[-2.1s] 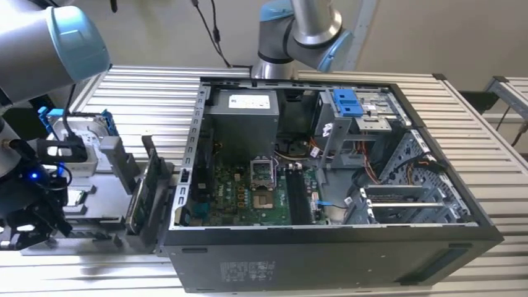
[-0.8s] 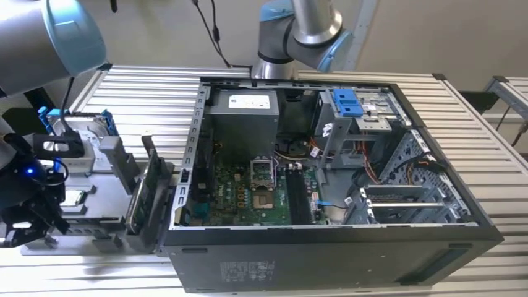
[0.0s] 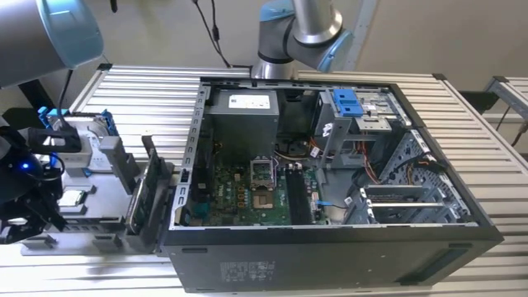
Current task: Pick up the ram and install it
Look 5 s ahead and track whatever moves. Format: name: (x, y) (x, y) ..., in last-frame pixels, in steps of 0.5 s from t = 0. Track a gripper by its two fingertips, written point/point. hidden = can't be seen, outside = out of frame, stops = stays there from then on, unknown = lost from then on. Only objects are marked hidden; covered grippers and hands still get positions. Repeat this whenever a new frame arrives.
RAM stick: (60, 229) (58, 227) (57, 225) (54, 223) (52, 221) (50, 219) (48, 217) (47, 216) (45, 214) (43, 212) (41, 210)
gripper: (60, 231)/(59, 233) (58, 229)/(57, 232) (57, 227)/(55, 230) (54, 226)/(53, 228) (52, 223)/(51, 226) (50, 221)/(49, 224) (48, 219)/(47, 222) (46, 218)/(45, 220) (45, 216)/(43, 218) (43, 214)/(41, 217) (41, 212)/(39, 215)

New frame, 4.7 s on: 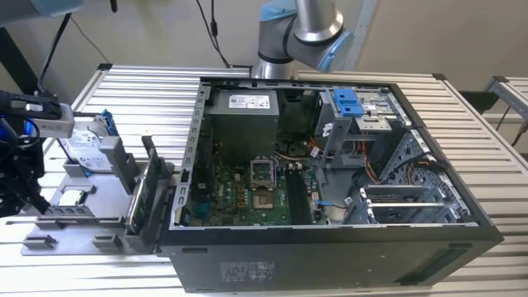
RAM stick: (42, 211) (40, 209) (38, 207) (36, 205) (34, 203) (32, 201) (30, 199) (26, 196) (23, 193) (21, 191) (18, 188)
gripper: (42, 213)/(41, 216) (40, 212)/(38, 214) (37, 209)/(36, 212) (35, 207)/(34, 210) (33, 205)/(32, 207) (31, 203)/(29, 205) (29, 201)/(27, 203) (26, 198)/(25, 201) (24, 196)/(22, 198) (21, 193)/(19, 196) (18, 190)/(16, 193)

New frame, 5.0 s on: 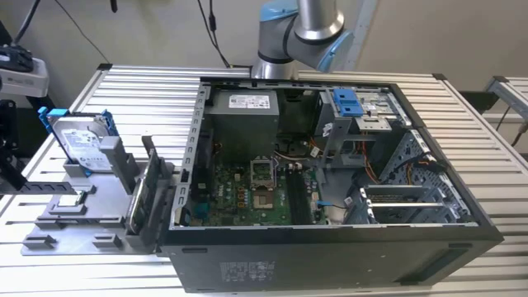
RAM stick: (18, 188) (15, 185) (12, 182) (9, 179) (6, 175) (3, 172) (1, 168) (0, 164) (0, 160) (0, 156) (0, 151)
gripper: (18, 190)/(16, 193) (15, 187)/(13, 190) (11, 184)/(9, 187) (8, 181)/(6, 184) (4, 178)/(3, 180) (1, 174)/outside outside outside outside outside outside

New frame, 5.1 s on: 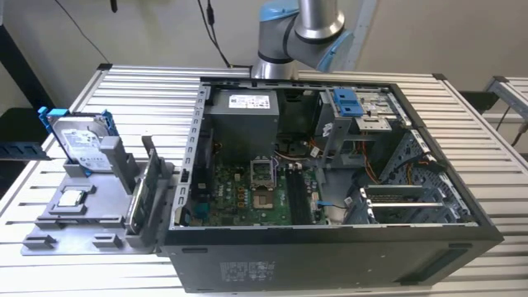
RAM stick: (0, 150) (0, 147) (0, 144) (0, 141) stops
gripper: outside outside outside outside outside outside outside outside outside outside (1, 141)/outside

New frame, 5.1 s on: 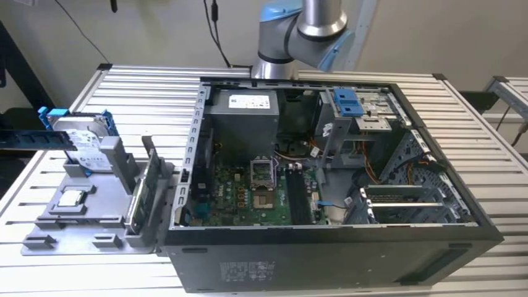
RAM stick: (2, 139) (11, 139) (20, 139) (30, 139) (40, 139) (49, 139) (59, 139) (70, 139) (80, 139) (92, 139) (104, 139)
gripper: (2, 141)/outside (11, 141)/(9, 143) (19, 141)/(17, 143) (29, 141)/(27, 143) (39, 141)/(37, 143) (49, 140)/(48, 143) (60, 140)/(58, 143) (71, 140)/(69, 143) (81, 140)/(80, 143) (92, 140)/(90, 143) (102, 140)/(101, 143)

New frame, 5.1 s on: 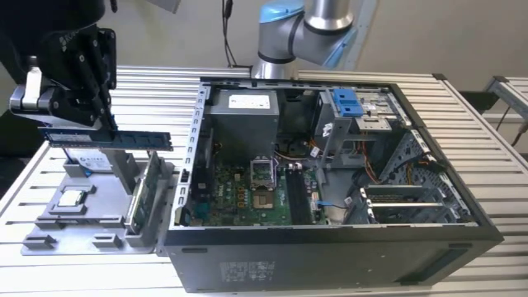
RAM stick: (106, 139) (117, 139) (126, 139) (134, 139) (143, 139) (151, 139) (161, 139) (169, 139) (178, 139) (187, 139) (194, 139)
gripper: (104, 140)/(103, 143) (115, 140)/(114, 142) (125, 140)/(124, 142) (135, 140)/(134, 142) (144, 140)/(144, 142) (153, 139)/(152, 142) (161, 139)/(161, 142) (169, 139)/(169, 142) (178, 139)/(177, 142) (186, 139)/(186, 142) (194, 139)/(194, 142)

